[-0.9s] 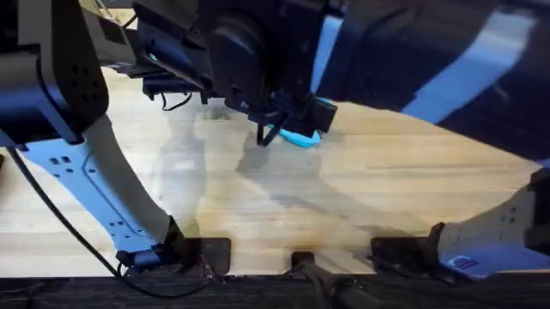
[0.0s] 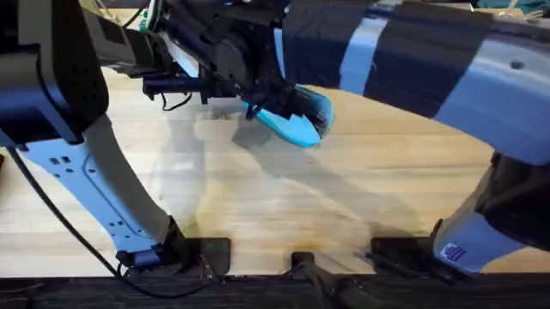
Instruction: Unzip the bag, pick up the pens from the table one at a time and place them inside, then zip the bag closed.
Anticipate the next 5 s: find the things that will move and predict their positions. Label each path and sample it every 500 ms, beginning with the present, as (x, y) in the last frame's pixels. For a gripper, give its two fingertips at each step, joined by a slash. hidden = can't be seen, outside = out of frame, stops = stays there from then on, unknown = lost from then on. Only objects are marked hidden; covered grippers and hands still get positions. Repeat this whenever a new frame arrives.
robot's right gripper: (250, 81)/(286, 100) (258, 81)/(283, 95) (258, 81)/(279, 93) (266, 89)/(273, 92) (269, 90)/(269, 90) (271, 81)/(271, 81) (282, 86)/(282, 86) (300, 96)/(300, 96) (310, 106)/(310, 106) (314, 107)/(314, 107) (345, 131)/(345, 131)

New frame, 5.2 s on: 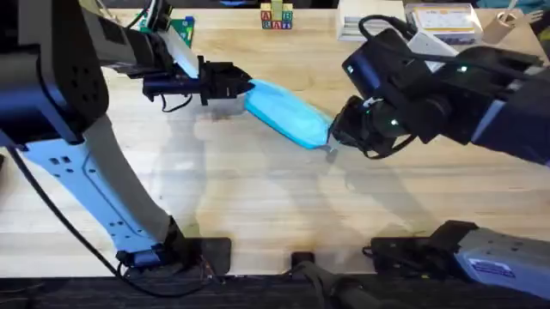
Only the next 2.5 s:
robot's left gripper: (252, 80)/(252, 80) (252, 80)/(252, 80) (252, 80)/(252, 80) (252, 80)/(252, 80) (247, 69)/(253, 91) (239, 47)/(248, 77)
robot's right gripper: (344, 138)/(344, 138) (345, 136)/(345, 136) (342, 124)/(377, 141) (362, 119)/(401, 117) (361, 126)/(403, 110) (361, 127)/(403, 110)

